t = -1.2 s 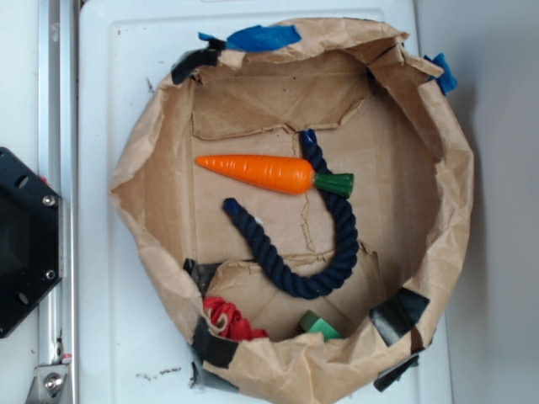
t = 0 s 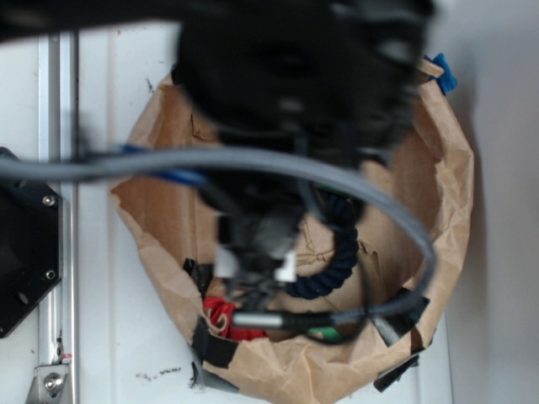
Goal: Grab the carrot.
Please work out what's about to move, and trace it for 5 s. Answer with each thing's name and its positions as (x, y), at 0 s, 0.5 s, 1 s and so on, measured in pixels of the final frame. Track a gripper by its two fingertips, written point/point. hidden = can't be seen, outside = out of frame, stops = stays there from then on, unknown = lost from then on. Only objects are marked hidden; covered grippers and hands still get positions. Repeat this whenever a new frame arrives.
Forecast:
orange toy carrot: (277, 174) (277, 174) (277, 174) (277, 174) (277, 174) (277, 174) (277, 175) (278, 179) (279, 185) (284, 173) (289, 161)
robot's right gripper: (262, 116)/(261, 238) (293, 129)/(281, 246) (289, 132)/(277, 244) (274, 119)/(264, 216) (261, 110)/(256, 196) (271, 123)/(272, 205) (297, 139)/(294, 214) (303, 155)/(300, 227) (297, 154)/(296, 216) (298, 156)/(296, 208) (301, 143)/(307, 203)

